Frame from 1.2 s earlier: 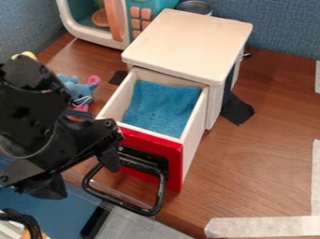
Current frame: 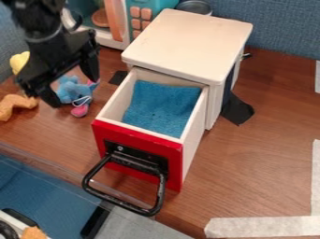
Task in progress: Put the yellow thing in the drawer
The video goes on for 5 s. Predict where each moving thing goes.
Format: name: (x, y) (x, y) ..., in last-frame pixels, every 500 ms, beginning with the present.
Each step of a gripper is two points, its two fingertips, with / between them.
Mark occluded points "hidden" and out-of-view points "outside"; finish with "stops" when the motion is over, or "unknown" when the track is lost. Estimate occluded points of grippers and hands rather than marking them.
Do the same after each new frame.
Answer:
yellow toy bell pepper: (29, 68) (29, 68) (29, 68) (29, 68) (29, 68) (29, 68) (27, 70) (27, 73) (41, 65) (61, 56) (91, 61)
black robot gripper: (57, 106)/(94, 81) (43, 92)/(78, 71) (29, 79)/(61, 61) (22, 77)/(53, 61) (18, 76)/(48, 60) (16, 77)/(45, 61) (16, 83)/(41, 69) (18, 88)/(42, 74) (32, 81)/(59, 65) (51, 73)/(80, 56) (79, 79)/(111, 63)

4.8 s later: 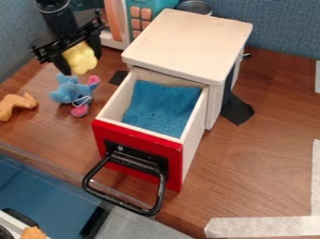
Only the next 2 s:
yellow toy bell pepper: (78, 56) (110, 69) (134, 78) (150, 91) (159, 99)
black robot gripper: (68, 74)/(98, 57) (96, 87)/(130, 71) (119, 95)/(155, 80) (133, 107)/(171, 94) (142, 114)/(181, 102)

